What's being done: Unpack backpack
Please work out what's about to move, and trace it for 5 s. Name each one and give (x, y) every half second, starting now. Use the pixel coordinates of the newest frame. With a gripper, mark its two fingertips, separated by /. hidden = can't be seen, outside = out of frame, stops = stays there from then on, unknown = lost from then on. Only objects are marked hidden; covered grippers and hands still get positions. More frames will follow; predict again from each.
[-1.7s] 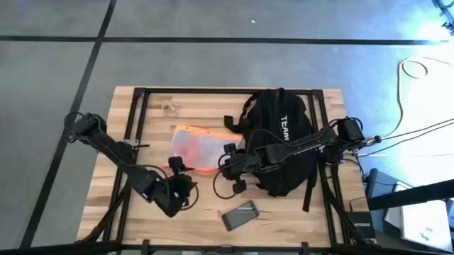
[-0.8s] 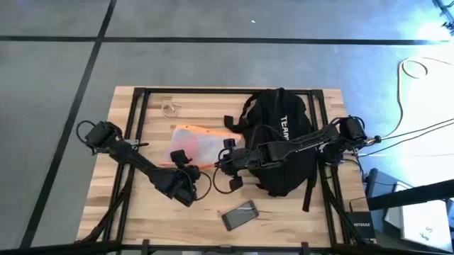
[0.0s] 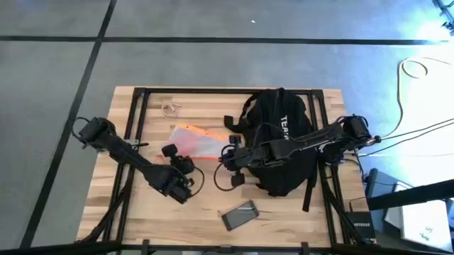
translucent mesh pouch with orange trim: (199, 143) (193, 138) (189, 135) (197, 137) (201, 138) (201, 139) (201, 140) (200, 143) (200, 145) stops
left gripper: (175, 159)/(177, 161) (173, 142)/(175, 144) (174, 129)/(176, 131) (187, 133)/(188, 135) (194, 135)/(195, 137) (197, 137)/(197, 143) (196, 139)/(197, 150) (192, 145)/(194, 157) (187, 150)/(191, 165) (181, 140)/(187, 157) (182, 145)/(185, 151)
right gripper: (218, 158)/(219, 161) (219, 152)/(220, 161) (220, 147)/(220, 161) (219, 147)/(219, 160) (211, 149)/(212, 162) (208, 146)/(209, 152) (206, 144)/(207, 146) stops

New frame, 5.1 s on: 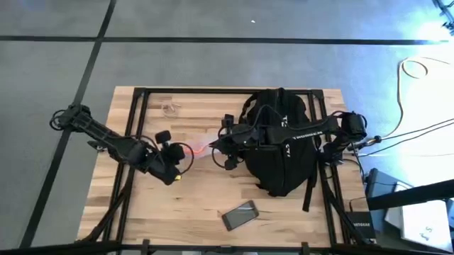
translucent mesh pouch with orange trim: (199, 147) (196, 148) (197, 149) (197, 148) (198, 151) (201, 152) (204, 153) (206, 154) stops
left gripper: (182, 147)/(184, 150) (178, 142)/(179, 145) (186, 155)/(187, 157) (177, 143)/(178, 145) (180, 153)/(181, 155) (180, 158)/(181, 160) (182, 158)/(182, 160) stops
right gripper: (209, 144)/(209, 146) (208, 144)/(209, 146) (209, 144)/(209, 146) (207, 143)/(208, 145) (209, 153)/(210, 155) (210, 161)/(211, 163) (215, 157)/(220, 166) (230, 149)/(237, 168) (252, 142)/(256, 164) (267, 136)/(270, 156) (269, 138)/(272, 154)

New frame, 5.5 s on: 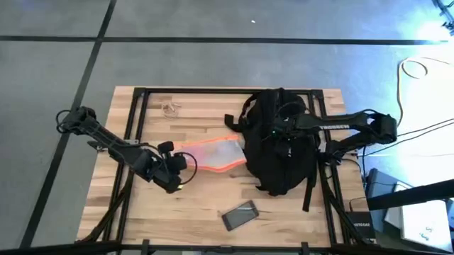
translucent mesh pouch with orange trim: (208, 154) (208, 154) (206, 153) (201, 153) (194, 152) (186, 150) (181, 149) (180, 149) (181, 150) (184, 156) (189, 171)
black backpack with white lettering: (279, 141) (279, 141) (279, 141) (279, 141) (279, 141) (265, 144) (250, 146) (246, 147) (244, 145) (241, 142) (241, 140)
left gripper: (184, 160)/(185, 162) (184, 160)/(185, 162) (183, 159)/(184, 161) (178, 156)/(179, 159) (172, 152)/(173, 155) (163, 150)/(164, 153) (157, 151)/(158, 154) (157, 153)/(159, 155) (167, 149)/(168, 152) (176, 153)/(177, 155) (182, 170)/(183, 172)
right gripper: (271, 140)/(275, 153) (268, 137)/(270, 142) (263, 130)/(265, 133) (261, 130)/(262, 133) (260, 132)/(262, 135) (252, 137)/(254, 140) (239, 138)/(240, 141) (232, 137)/(233, 140) (230, 135)/(231, 138) (228, 131)/(229, 134) (228, 129)/(230, 131)

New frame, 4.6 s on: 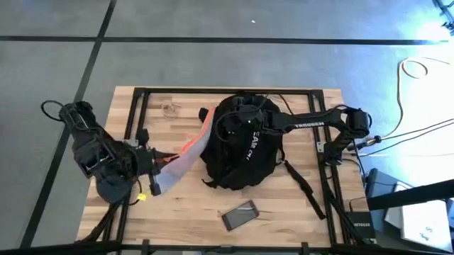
translucent mesh pouch with orange trim: (184, 157) (190, 175) (205, 198) (219, 175) (227, 165) (225, 162) (227, 155) stops
left gripper: (178, 154)/(179, 157) (183, 174)/(184, 176) (196, 185)/(196, 188) (204, 178)/(204, 181) (204, 160)/(205, 163) (200, 153)/(202, 156) (199, 145)/(200, 148) (199, 146)/(201, 149) (199, 146)/(201, 149) (199, 146)/(201, 149) (200, 142)/(204, 151)
right gripper: (228, 130)/(229, 133) (228, 128)/(230, 131) (225, 128)/(226, 131) (223, 133)/(224, 136) (232, 131)/(234, 135) (242, 129)/(247, 139) (256, 129)/(262, 144) (241, 128)/(241, 147) (234, 133)/(234, 147) (232, 139)/(232, 147) (234, 138)/(235, 141)

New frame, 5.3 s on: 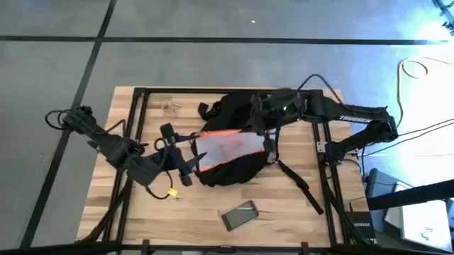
translucent mesh pouch with orange trim: (230, 148) (243, 128) (241, 129) (239, 130) (232, 136) (227, 125) (226, 125) (223, 127) (221, 130) (220, 129) (222, 124)
black backpack with white lettering: (235, 139) (235, 139) (228, 140) (222, 142) (218, 142) stops
left gripper: (200, 135)/(207, 152) (193, 141)/(199, 158) (191, 145)/(195, 158) (189, 149)/(192, 157) (188, 157)/(190, 161) (196, 155)/(198, 159) (211, 152)/(214, 155) (208, 153)/(211, 159) (205, 155)/(209, 163) (206, 154)/(211, 163) (214, 149)/(218, 156)
right gripper: (239, 130)/(240, 132) (254, 110)/(255, 112) (245, 116)/(246, 118) (236, 123)/(237, 125) (228, 132)/(230, 135) (227, 112)/(228, 114) (225, 113)/(226, 115) (224, 117)/(225, 119) (223, 120)/(224, 122) (223, 120)/(224, 123) (224, 117)/(226, 119)

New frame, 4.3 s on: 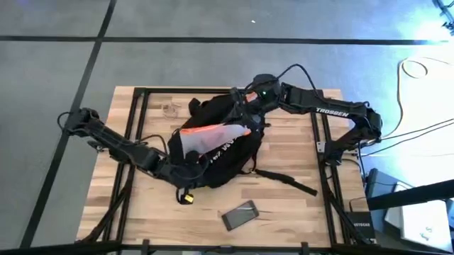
translucent mesh pouch with orange trim: (220, 131) (221, 126) (222, 121) (223, 116) (223, 123) (221, 126) (216, 128) (215, 129) (223, 125) (230, 124) (226, 138)
black backpack with white lettering: (217, 143) (217, 143) (217, 144) (216, 144) (215, 147) (215, 150) (214, 153) (214, 155) (216, 156) stops
left gripper: (203, 157)/(208, 165) (211, 151)/(215, 159) (218, 145)/(222, 153) (226, 140)/(229, 147) (220, 152)/(223, 156) (216, 158)/(218, 161) (214, 159)/(216, 162) stops
right gripper: (222, 122)/(223, 124) (224, 118)/(225, 120) (225, 115)/(227, 117) (227, 111)/(228, 113) (228, 114)/(229, 116) (228, 113)/(229, 115) (228, 110)/(230, 112) (229, 107)/(231, 110) (231, 110)/(233, 112) (232, 115)/(234, 117) (232, 135)/(234, 137)

